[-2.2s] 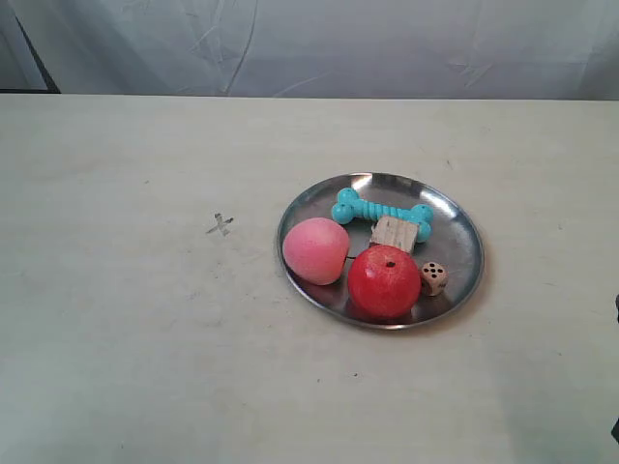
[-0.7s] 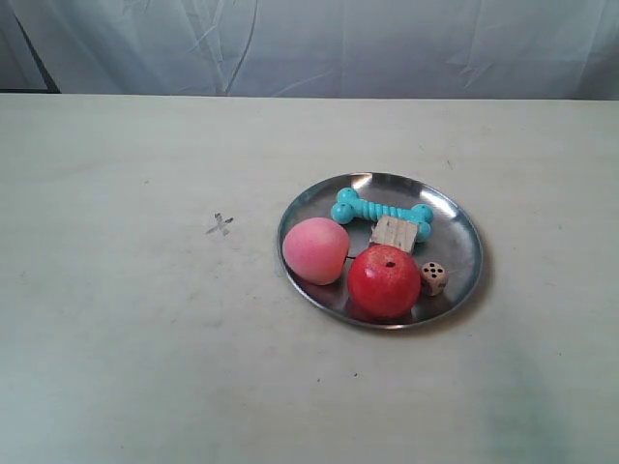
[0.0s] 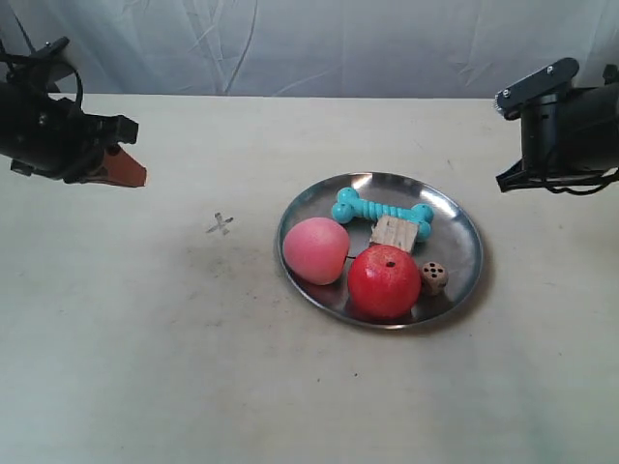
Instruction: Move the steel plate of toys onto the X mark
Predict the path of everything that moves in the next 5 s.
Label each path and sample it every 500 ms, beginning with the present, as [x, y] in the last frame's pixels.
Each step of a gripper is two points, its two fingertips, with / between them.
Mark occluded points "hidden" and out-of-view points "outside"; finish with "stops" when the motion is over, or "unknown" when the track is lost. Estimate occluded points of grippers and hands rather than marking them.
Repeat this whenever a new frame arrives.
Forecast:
round steel plate: [380, 250] [380, 250] [380, 250] [380, 250] [380, 250] [382, 251] [383, 251] [381, 249] [373, 245] [361, 257] [341, 269]
pink toy peach: [316, 250] [316, 250] [316, 250] [316, 250] [316, 250] [317, 251] [318, 251] [317, 250] [313, 248] [301, 263] [280, 280]
red toy apple: [384, 281] [384, 281] [393, 285] [391, 284] [391, 284] [392, 285] [393, 285] [392, 284] [388, 280] [380, 294] [362, 309]
turquoise toy bone: [382, 213] [382, 213] [382, 213] [382, 213] [382, 213] [383, 213] [384, 213] [382, 212] [374, 207] [361, 217] [339, 226]
wooden block: [394, 238] [394, 238] [394, 238] [394, 238] [394, 238] [394, 238] [395, 239] [394, 237] [389, 233] [378, 244] [358, 255]
small wooden die: [433, 278] [433, 278] [433, 278] [433, 278] [434, 278] [435, 278] [436, 278] [434, 276] [427, 272] [418, 282] [400, 293]
robot's left gripper: [145, 179]/[146, 179] [158, 169]/[158, 169] [218, 197]/[219, 197] [226, 196]/[248, 190] [250, 211]/[277, 205] [261, 222]/[289, 216] [280, 226]/[308, 220] [291, 230]/[320, 224] [291, 229]/[315, 225] [288, 238]/[301, 236] [255, 265]/[269, 264]
robot's right gripper: [579, 163]/[579, 163] [340, 175]/[340, 175] [446, 275]/[446, 275] [456, 258]/[516, 253] [458, 253]/[513, 265] [452, 266]/[506, 278] [453, 256]/[506, 268] [449, 267]/[498, 281] [455, 261]/[463, 264] [450, 260]/[457, 262] [432, 270]/[436, 271]

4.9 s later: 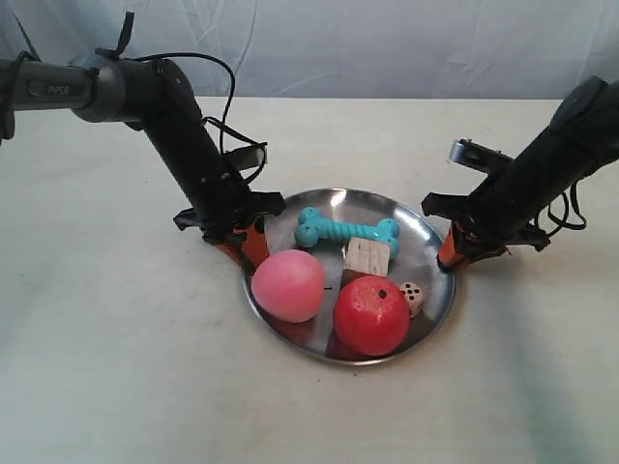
round steel plate: [349, 276] [307, 243] [266, 210] [233, 230] [229, 233] [236, 232] stops
pink toy peach: [288, 285] [246, 258] [204, 231] [170, 247] [165, 245] [173, 239] stops
red toy apple: [371, 315] [324, 286] [277, 257] [244, 274] [235, 271] [234, 260] stops
turquoise toy bone: [347, 232] [308, 202] [269, 171] [240, 190] [238, 195] [248, 196] stops
wooden block: [367, 261] [323, 233] [280, 205] [248, 223] [243, 225] [249, 222] stops
small wooden die: [409, 299] [363, 270] [318, 241] [286, 260] stops
robot's left gripper: [262, 271]/[275, 270] [236, 245]/[249, 246] [168, 190]/[177, 191] [137, 224]/[146, 225] [135, 217]/[145, 218] [132, 212]/[156, 214] [106, 210]/[136, 216] [112, 135]/[113, 135] [45, 104]/[46, 104] [54, 138]/[55, 138] [54, 137]/[55, 138]
robot's right gripper: [432, 270]/[437, 271] [416, 206]/[419, 207] [350, 192]/[353, 193] [322, 227]/[325, 228] [321, 228]/[324, 229] [313, 224]/[334, 229] [334, 202]/[356, 206] [379, 101]/[379, 101] [473, 178]/[474, 178] [487, 249]/[488, 249] [615, 199]/[616, 199]

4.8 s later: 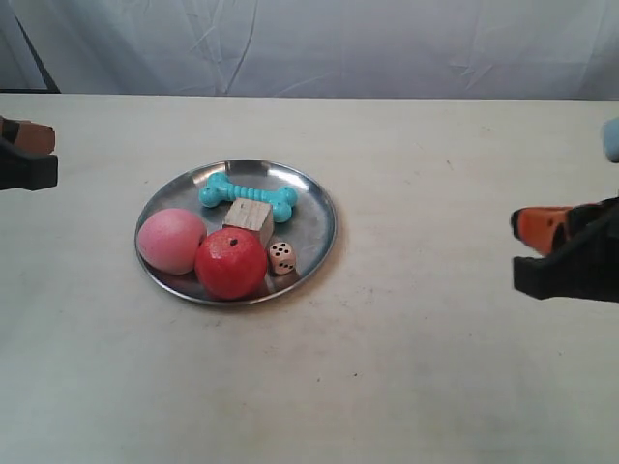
robot's left gripper: [54, 137]/[55, 138] [54, 137]/[55, 138] [55, 138]/[55, 138] [54, 137]/[55, 138] [54, 137]/[55, 138] [45, 127]/[46, 127] outside outside outside outside outside
robot's right gripper: [519, 224]/[520, 224] outside outside outside outside stops

